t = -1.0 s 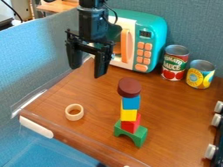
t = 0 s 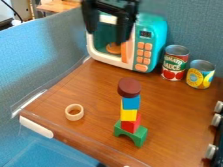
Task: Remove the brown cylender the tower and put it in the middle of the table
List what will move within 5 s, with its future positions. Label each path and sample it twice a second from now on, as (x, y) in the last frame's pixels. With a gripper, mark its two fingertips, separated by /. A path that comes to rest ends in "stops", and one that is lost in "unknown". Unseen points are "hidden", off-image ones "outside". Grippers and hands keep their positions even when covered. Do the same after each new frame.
brown cylinder: (129, 88) (129, 88) (129, 88) (130, 88) (131, 88) (114, 77) (91, 77) (78, 98) (75, 101) (74, 105) (74, 106)
black robot gripper: (91, 32)/(121, 43) (111, 60)/(136, 73) (117, 77)/(140, 90) (118, 80)/(141, 92) (119, 83)/(141, 94) (103, 75)/(124, 83) (81, 75)/(101, 82) (68, 96)/(88, 104) (64, 100)/(84, 106) (64, 104)/(83, 109) (64, 105)/(83, 110)

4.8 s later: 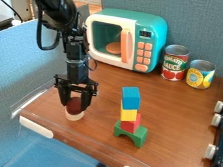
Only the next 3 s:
black robot gripper: (65, 105)/(84, 110) (63, 105)/(82, 110) (63, 105)/(82, 109) (60, 96)/(82, 101) (64, 79)/(89, 85) (76, 70)/(101, 79) (87, 76)/(110, 85)

